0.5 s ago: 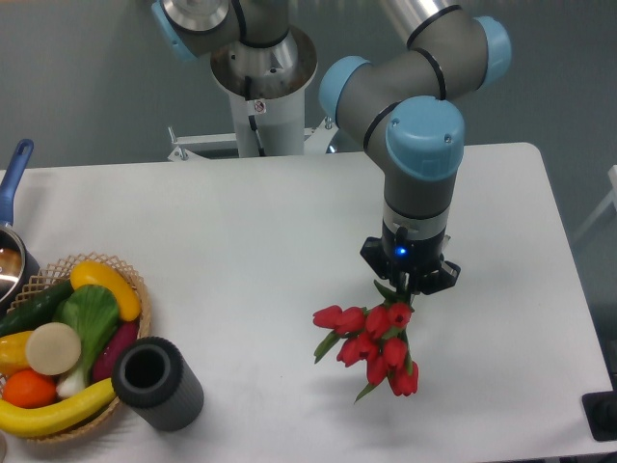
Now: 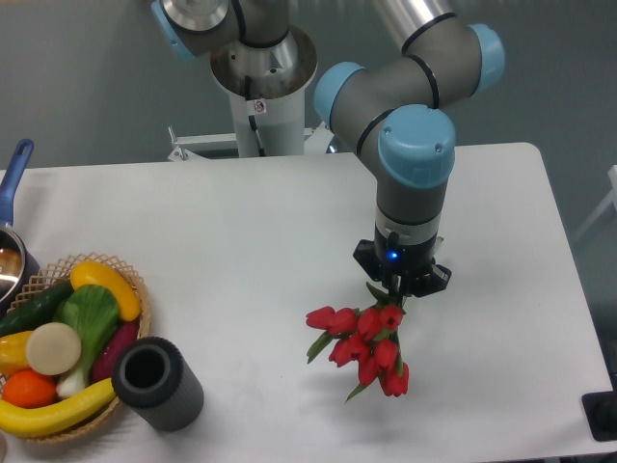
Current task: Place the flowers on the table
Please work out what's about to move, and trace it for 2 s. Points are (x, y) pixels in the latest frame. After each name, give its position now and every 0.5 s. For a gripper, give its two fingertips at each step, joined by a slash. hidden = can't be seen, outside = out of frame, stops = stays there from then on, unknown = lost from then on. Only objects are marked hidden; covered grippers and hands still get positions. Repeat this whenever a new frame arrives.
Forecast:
bunch of red tulips: (371, 333) (349, 330) (342, 333) (335, 337) (330, 340)
black robot gripper: (391, 296)/(403, 301) (370, 297)/(382, 302) (357, 298)/(385, 310) (345, 300)/(387, 319) (335, 301)/(389, 325)

